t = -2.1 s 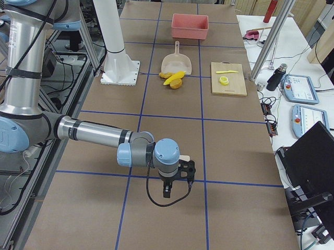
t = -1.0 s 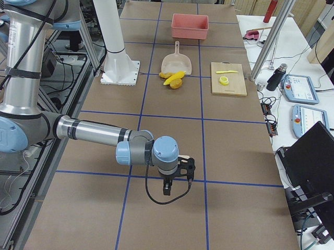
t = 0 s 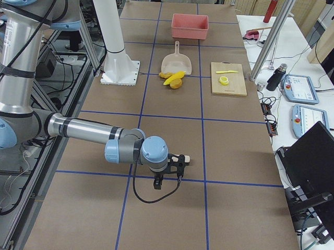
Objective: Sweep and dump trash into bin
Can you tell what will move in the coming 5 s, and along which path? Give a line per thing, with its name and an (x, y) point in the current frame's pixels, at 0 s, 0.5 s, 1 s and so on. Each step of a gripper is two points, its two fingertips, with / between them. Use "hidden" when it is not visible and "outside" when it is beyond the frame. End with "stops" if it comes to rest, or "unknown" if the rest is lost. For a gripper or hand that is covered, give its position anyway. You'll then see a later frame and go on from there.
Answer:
beige hand brush with black bristles: (166, 158) (166, 158) (166, 158) (166, 158) (166, 158) (166, 158) (166, 158) (166, 159) (169, 136) (171, 113) (174, 91)
robot's left gripper: outside outside outside/(176, 1) (187, 10)/(181, 13) (190, 28)/(182, 30) (190, 36)/(180, 37) (190, 37)/(179, 38) (190, 37)/(179, 37) (190, 38)/(179, 38) (188, 44)/(178, 44) (185, 48)/(174, 47)
robot's right gripper: (164, 165)/(161, 184) (158, 161)/(156, 179) (163, 149)/(161, 165) (159, 146)/(157, 161) (155, 146)/(152, 160) (152, 148)/(149, 162) (151, 150)/(148, 161) (149, 155)/(148, 159) (150, 140)/(149, 144) (154, 109)/(154, 112) (158, 87)/(158, 90)

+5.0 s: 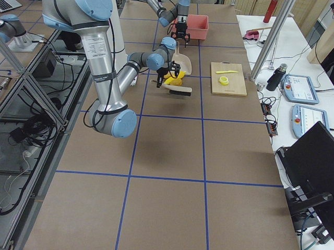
beige hand brush with black bristles: (174, 89) (172, 85) (169, 80) (169, 74) (168, 68) (168, 63) (168, 59) (172, 62) (177, 65) (181, 72) (185, 85)
yellow toy corn cob: (174, 78) (174, 76) (174, 74) (172, 71) (170, 68) stops
orange-brown toy potato: (176, 83) (176, 80) (177, 77) (178, 72) (180, 67) (181, 64) stops
tan toy ginger root: (166, 75) (165, 74) (165, 73) (164, 71) (163, 69) stops
robot's left gripper: (184, 48)/(174, 47) (182, 53)/(172, 52) (181, 54)/(171, 53) (180, 56)/(170, 55) stops
robot's right gripper: (158, 86)/(158, 89) (154, 83)/(154, 86) (154, 78)/(153, 80) (155, 71)/(155, 73) (154, 66)/(153, 68) (154, 61)/(154, 63) (154, 57)/(154, 60) (155, 53)/(155, 55) (160, 51)/(159, 54) (166, 67)/(165, 69) (169, 89)/(169, 92)

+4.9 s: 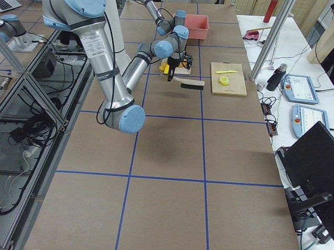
beige hand brush with black bristles: (185, 82) (185, 95) (186, 108) (184, 119) (180, 127) (177, 136) (172, 149) (167, 162) (166, 169) (169, 168) (168, 167)
beige dustpan: (176, 62) (176, 62) (176, 62) (178, 60) (180, 58) (183, 56) (188, 46) (193, 37) (195, 28) (195, 21) (195, 15)
yellow toy corn cob: (169, 66) (169, 66) (169, 66) (171, 65) (174, 62) (176, 60) (181, 51) (186, 41) (189, 32) (189, 26) (189, 20)
orange-brown toy potato: (181, 63) hidden hidden hidden hidden (188, 56) (192, 46) (196, 36) (198, 27) (197, 20) (197, 14)
tan toy ginger root: (163, 67) (163, 66) (163, 66) (165, 65) (167, 63) (170, 62) (175, 53) (180, 43) (183, 35) (183, 29) (184, 23)
robot's left gripper: (180, 58)/(170, 57) (178, 59)/(172, 58) (178, 59)/(173, 58) (177, 59)/(174, 59) (178, 58)/(174, 58) (184, 54)/(180, 54) (188, 41)/(184, 42) (189, 34)/(185, 35) (192, 28)/(188, 29) (192, 20)/(189, 21) (191, 11)/(187, 13)
robot's right gripper: (169, 84)/(169, 87) (169, 106)/(169, 109) (168, 113)/(168, 116) (169, 113)/(169, 117) (166, 119)/(166, 123) (157, 132)/(157, 136) (150, 146)/(150, 150) (147, 160)/(146, 165) (148, 166)/(147, 171) (151, 165)/(150, 169) (150, 164)/(149, 169)

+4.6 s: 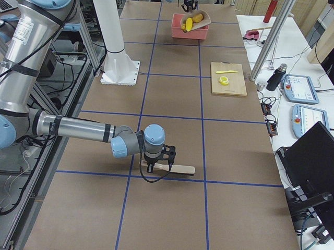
beige dustpan: (195, 19) (195, 13) (195, 9) (196, 6) (196, 6) (196, 5) (197, 5) (197, 5) (197, 5) (197, 15) (196, 27)
yellow toy corn cob: (189, 24) (189, 19) (189, 15) (189, 11) (187, 15) (184, 19) (181, 24) stops
orange-brown toy potato: (197, 18) (197, 12) (197, 8) (196, 5) (194, 12) (191, 19) (189, 27) stops
tan toy ginger root: (183, 27) (184, 22) (184, 18) (185, 15) (189, 19) (194, 23) (199, 28) (200, 28) (202, 28) hidden hidden
robot's left gripper: (192, 17)/(188, 18) (191, 10)/(188, 11) (192, 3)/(189, 4) outside/(190, 1) outside outside outside outside outside (199, 2)/(196, 3) (198, 18)/(194, 19)
robot's right gripper: (151, 164)/(151, 169) (150, 164)/(149, 168) (148, 162)/(148, 166) (148, 162)/(148, 166) (148, 162)/(148, 167) (151, 154)/(149, 168) (154, 148)/(153, 164) (157, 156)/(157, 174) (161, 160)/(161, 179) (161, 163)/(161, 182) (161, 164)/(160, 183)

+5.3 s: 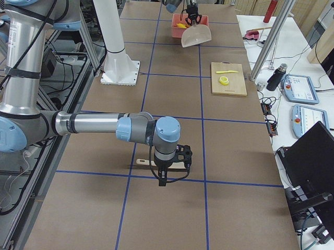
beige dustpan: (196, 34) (191, 45) (186, 53) (182, 59) (179, 60) (177, 60) (176, 60) stops
robot's left gripper: (196, 29)/(192, 29) (190, 44)/(186, 44) (183, 54)/(179, 53) (183, 55)/(179, 55) (182, 54)/(178, 54) (177, 55)/(174, 55) (176, 56)/(172, 56) stops

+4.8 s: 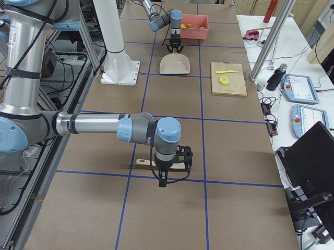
robot's left gripper: (176, 58)/(172, 58) (178, 57)/(169, 57) (179, 54)/(168, 54) (181, 48)/(170, 48) (189, 43)/(179, 47) (193, 43)/(183, 48) (199, 37)/(190, 43) (203, 28)/(195, 33) (202, 12)/(197, 17) outside/(193, 1) outside

